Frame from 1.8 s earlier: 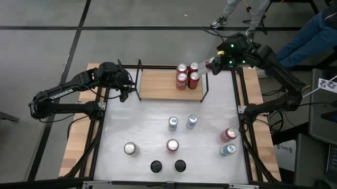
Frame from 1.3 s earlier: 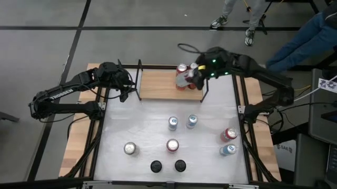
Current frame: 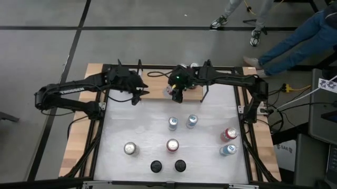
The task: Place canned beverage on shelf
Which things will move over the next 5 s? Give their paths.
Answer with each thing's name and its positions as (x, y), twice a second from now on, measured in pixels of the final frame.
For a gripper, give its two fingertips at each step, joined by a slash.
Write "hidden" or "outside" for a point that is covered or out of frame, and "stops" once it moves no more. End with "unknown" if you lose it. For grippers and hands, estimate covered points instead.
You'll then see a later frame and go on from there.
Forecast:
robot's left gripper: (149, 87)/(149, 92) (155, 89)/(157, 94) (159, 89)/(161, 94) (161, 87)/(163, 91) (162, 87)/(165, 92) stops

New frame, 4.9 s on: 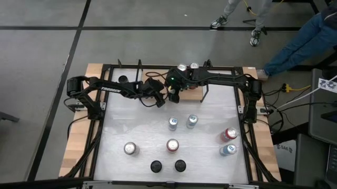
robot's left gripper: (163, 89)/(166, 94) (163, 89)/(166, 93) (161, 87)/(163, 92) (161, 87)/(163, 92) (161, 87)/(163, 92) (160, 89)/(162, 93) (159, 88)/(161, 93) (157, 85)/(160, 90) stops
robot's right gripper: (168, 95)/(171, 83) (169, 88)/(173, 75) (181, 91)/(185, 78) (186, 92)/(192, 80) (178, 92)/(184, 81) (175, 91)/(181, 80) (172, 94)/(179, 82) (166, 92)/(172, 81) (164, 92)/(170, 80) (171, 90)/(178, 78) (179, 94)/(187, 83)

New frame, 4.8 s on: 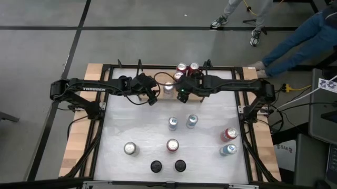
silver beverage can: (168, 89) (168, 89) (169, 89) (165, 87) (164, 87) (164, 87) (164, 87) (164, 87) (164, 87) (163, 86) (162, 82)
robot's left gripper: (157, 86)/(159, 90) (157, 86)/(159, 90) (157, 86)/(159, 91) (157, 86)/(159, 91) (157, 86)/(159, 91) (157, 86)/(159, 91) (157, 86)/(159, 91) (157, 86)/(159, 91) (158, 90)/(160, 95) (165, 97)/(166, 102) (167, 95)/(168, 100)
robot's right gripper: (181, 90)/(189, 78) (176, 98)/(183, 87) (169, 102)/(174, 90) (165, 95)/(170, 84) (166, 93)/(172, 81) (167, 91)/(173, 80) (171, 92)/(177, 81) (171, 93)/(178, 82) (171, 95)/(178, 83) stops

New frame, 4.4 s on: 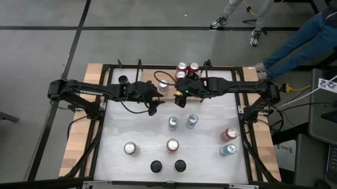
silver beverage can: (164, 87) (162, 83) (161, 79) (160, 74) stops
robot's left gripper: (164, 96)/(165, 102) (166, 96)/(168, 101) (165, 89)/(167, 94) (161, 79)/(164, 83) (162, 79)/(165, 83) (165, 83)/(167, 88) stops
robot's right gripper: (174, 94)/(181, 82) (173, 95)/(180, 83) (173, 95)/(179, 83) (173, 95)/(179, 83) (174, 96)/(180, 83) (192, 106)/(198, 93) (213, 123)/(221, 111) (224, 134)/(233, 123) (228, 138)/(238, 128) (224, 138)/(234, 130) (224, 139)/(234, 130)

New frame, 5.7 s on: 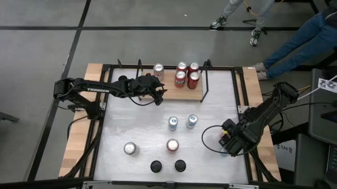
red soda can: (227, 135) (223, 132) (213, 121) (206, 114) (199, 106) (190, 94) (177, 91) stops
robot's left gripper: (165, 85)/(167, 90) (165, 85)/(167, 90) (164, 83)/(166, 88) (155, 81)/(157, 87) (153, 82)/(155, 87) (153, 82)/(155, 87) (156, 84)/(158, 90) (164, 86)/(166, 91) (166, 90)/(168, 94) stops
robot's right gripper: (225, 138)/(233, 131) (220, 133)/(228, 126) (212, 123)/(219, 116) (203, 114)/(209, 107) (198, 107)/(203, 98) (192, 95)/(196, 86) (178, 92)/(181, 82) (176, 94)/(178, 84) stops

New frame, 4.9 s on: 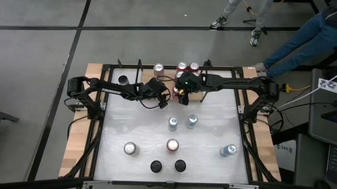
robot's right gripper: (176, 94)/(178, 84) (174, 95)/(177, 84) (174, 94)/(177, 84) (174, 94)/(177, 84) (174, 94)/(177, 84) (173, 94)/(176, 83) (173, 94)/(176, 82) (176, 94)/(180, 81) (185, 100)/(188, 88) (180, 103)/(183, 92) (174, 102)/(177, 90)

